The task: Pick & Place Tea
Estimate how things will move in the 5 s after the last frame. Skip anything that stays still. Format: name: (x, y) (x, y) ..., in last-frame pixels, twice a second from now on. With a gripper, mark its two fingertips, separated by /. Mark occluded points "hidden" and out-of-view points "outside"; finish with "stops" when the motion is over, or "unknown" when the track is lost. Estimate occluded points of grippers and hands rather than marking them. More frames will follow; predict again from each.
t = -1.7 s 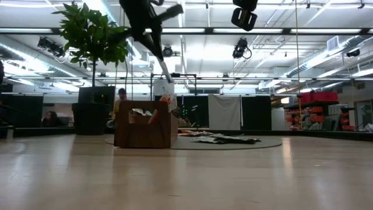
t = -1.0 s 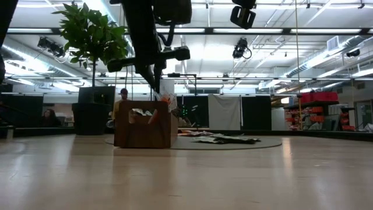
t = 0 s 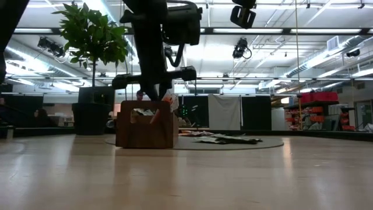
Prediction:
robot's left gripper: (162, 111)/(162, 110) (157, 112)/(158, 112) (150, 108)/(156, 108) (150, 96)/(156, 95) (165, 35)/(170, 31) (172, 9)/(177, 3) outside outside stops
robot's right gripper: outside outside outside outside (243, 35)/(241, 45) (236, 101)/(243, 108) (225, 118)/(239, 124) (229, 132)/(243, 135) (230, 132)/(241, 135) stops

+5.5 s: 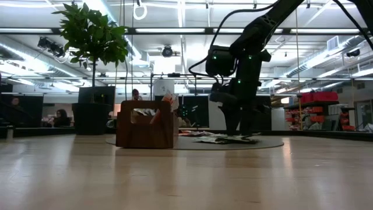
pale green tea packet: (226, 136) (226, 136) (215, 109) (203, 57) (197, 39) (191, 21) (188, 11) (189, 11) (189, 10) hidden hidden
robot's left gripper: outside outside outside outside outside (176, 12)/outside (183, 15)/outside (187, 9)/(189, 6) (189, 5)/(189, 5) outside outside
robot's right gripper: (230, 140)/(241, 141) (236, 140)/(236, 140) (223, 111)/(223, 111) (208, 52)/(208, 52) (198, 26)/(198, 26) (194, 18)/(194, 18) (194, 18)/(194, 18) (194, 18)/(194, 18) (192, 15)/(193, 17) outside outside

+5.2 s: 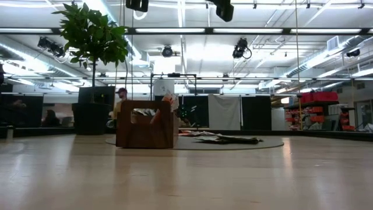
robot's right gripper: outside outside outside outside outside outside (228, 10)/(228, 11) outside outside outside outside

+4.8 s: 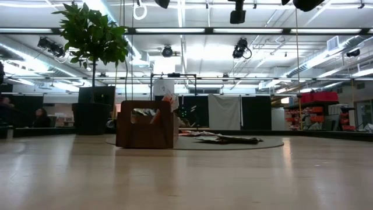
pale green tea packet: hidden hidden hidden hidden hidden (168, 43) (160, 77) (155, 99) (157, 107) (161, 107) (162, 107)
robot's left gripper: outside outside outside outside outside (162, 26)/(162, 26) (157, 67)/(157, 67) (152, 88)/(152, 88) (153, 95)/(153, 95) (160, 95)/(160, 95) (164, 96)/(164, 96)

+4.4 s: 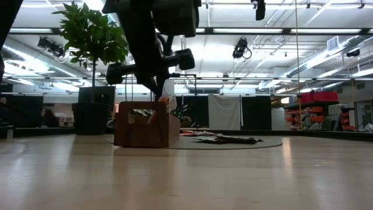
robot's left gripper: (160, 95)/(160, 95) (162, 96)/(162, 96) (165, 97)/(166, 97) (164, 99)/(164, 99) (164, 99)/(164, 99) (167, 109)/(168, 109) (164, 109)/(169, 109) (150, 89)/(163, 88) (150, 59)/(163, 55) (151, 47)/(163, 42) (151, 45)/(162, 39)
robot's right gripper: outside outside outside outside outside outside outside outside (238, 29)/(240, 39) (248, 94)/(248, 96) (257, 134)/(253, 128)

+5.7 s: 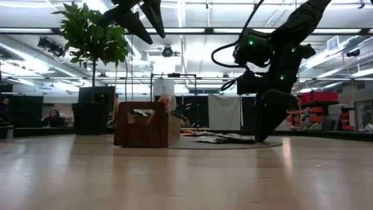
dark tea packet: (245, 139) (247, 136) (240, 119) (214, 52) (209, 27) (208, 19) (207, 16) (205, 17) hidden hidden hidden
robot's left gripper: (153, 44)/(164, 38) (153, 44)/(165, 37) (153, 44)/(165, 37) (169, 24)/(176, 22) outside outside/(198, 2) (205, 2)/(200, 8) (203, 6)/(203, 7) outside outside outside
robot's right gripper: (260, 143)/(258, 140) (258, 142)/(258, 142) (248, 120)/(248, 120) (217, 43)/(217, 43) (217, 15)/(217, 15) (215, 8)/(215, 8) (213, 5)/(213, 5) (213, 4)/(213, 5) outside outside outside

